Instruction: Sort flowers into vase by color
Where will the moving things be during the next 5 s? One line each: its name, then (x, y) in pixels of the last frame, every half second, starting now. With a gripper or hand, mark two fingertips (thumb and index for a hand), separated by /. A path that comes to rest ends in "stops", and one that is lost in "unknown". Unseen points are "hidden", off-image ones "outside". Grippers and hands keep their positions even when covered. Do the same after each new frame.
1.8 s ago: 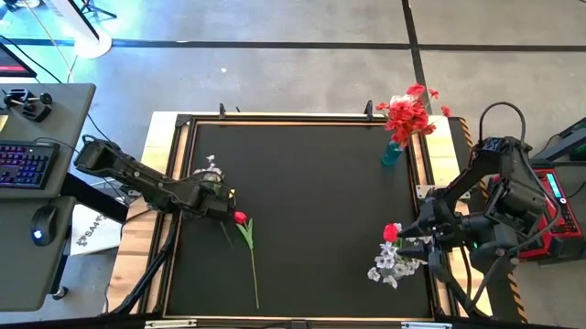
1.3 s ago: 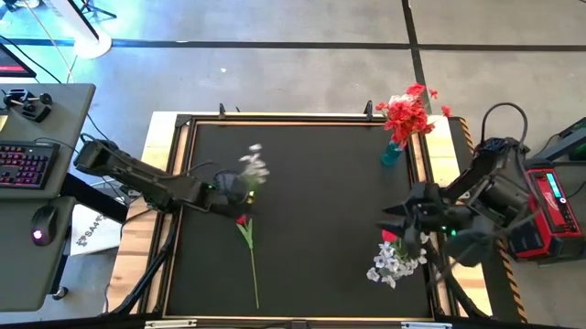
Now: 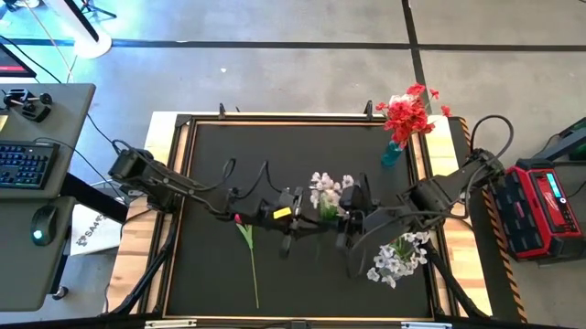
white blossom sprig: (329, 201) (360, 199) (380, 200) (394, 213) (395, 229) (389, 244) (391, 247) (387, 250) stops
white blossom sprig: (396, 261) (396, 261) (396, 261) (399, 265) (404, 272) (411, 281) stops
red tulip with green stem: hidden (391, 239) (391, 239) (394, 243) (394, 254) (392, 265) (391, 272) (390, 278) stops
left gripper: (326, 223)/(326, 227) (324, 221)/(324, 231) (324, 218)/(325, 230) (324, 216)/(324, 228) (324, 215)/(324, 227) (324, 214)/(325, 225) (324, 220)/(324, 231) (322, 226)/(323, 237) (279, 239)/(273, 249) (253, 249)/(245, 256) (253, 253)/(249, 256)
right gripper: (320, 220)/(320, 225) (348, 212)/(347, 215) (374, 211)/(373, 214) (391, 222)/(390, 224) (394, 236)/(393, 238) (391, 248)/(390, 250) (394, 246)/(392, 254) (403, 244)/(401, 260) (402, 239)/(400, 254) stops

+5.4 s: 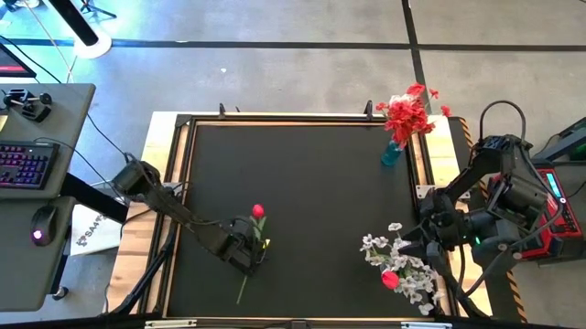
red tulip with green stem: (254, 242) (307, 199) (335, 172) (344, 175) (352, 179) (379, 181) (403, 201) (410, 224) (411, 234) (410, 237) (415, 228)
left gripper: (252, 250)/(250, 254) (309, 213)/(309, 216) (336, 189)/(336, 192) (339, 193)/(339, 198) (342, 196)/(343, 203) (338, 202)/(339, 212) (332, 204)/(333, 214) (331, 201)/(332, 210) stops
right gripper: (401, 238)/(399, 251) (380, 212)/(378, 225) (363, 184)/(358, 198) (359, 185)/(356, 195) (355, 187)/(353, 191) (376, 189)/(376, 192) (402, 208)/(401, 210) (409, 230)/(409, 232) (409, 239)/(409, 242) (409, 242)/(409, 245) (413, 234)/(413, 237)

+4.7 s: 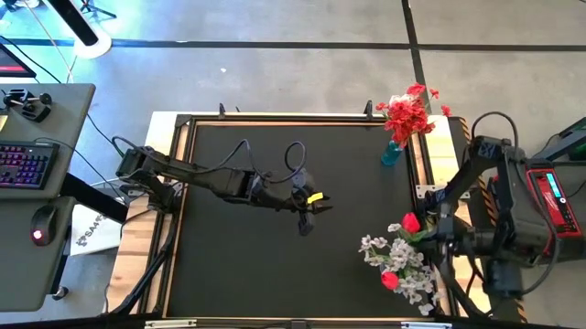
red tulip with green stem: (410, 237) (418, 222) (409, 240) (417, 239) stops
left gripper: (331, 197)/(333, 207) (331, 199)/(333, 209) (331, 200)/(332, 210) (331, 196)/(333, 206) (329, 189)/(330, 197) (327, 160)/(327, 163) (313, 138)/(313, 140) (286, 142)/(286, 144) (268, 156)/(268, 158) (260, 167)/(260, 169) (250, 167)/(250, 169)
right gripper: (409, 242)/(409, 245) (416, 228)/(416, 231) (411, 246)/(411, 249) (418, 236)/(418, 251) (424, 226)/(425, 239) (396, 187)/(396, 191) (371, 164)/(371, 167) (361, 161)/(361, 163) (372, 163)/(372, 165) (370, 169)/(370, 171) (372, 173)/(372, 175)

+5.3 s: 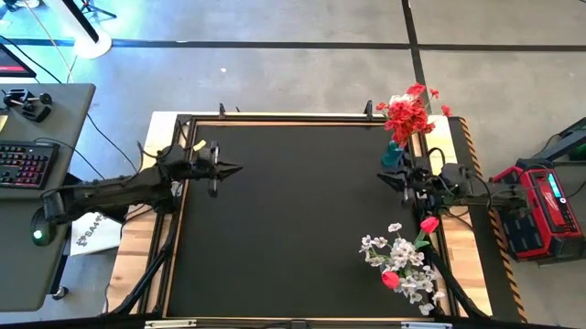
left gripper: (244, 166)/(244, 168) (237, 180)/(237, 182) stops
right gripper: (376, 174)/(376, 175) (375, 177)/(375, 179) (375, 178)/(375, 180) (369, 184)/(369, 186) stops
human hand: outside outside outside outside outside outside outside (4, 265)/(20, 247) (16, 234)/(40, 215) (16, 232)/(36, 210) (14, 231)/(36, 207)

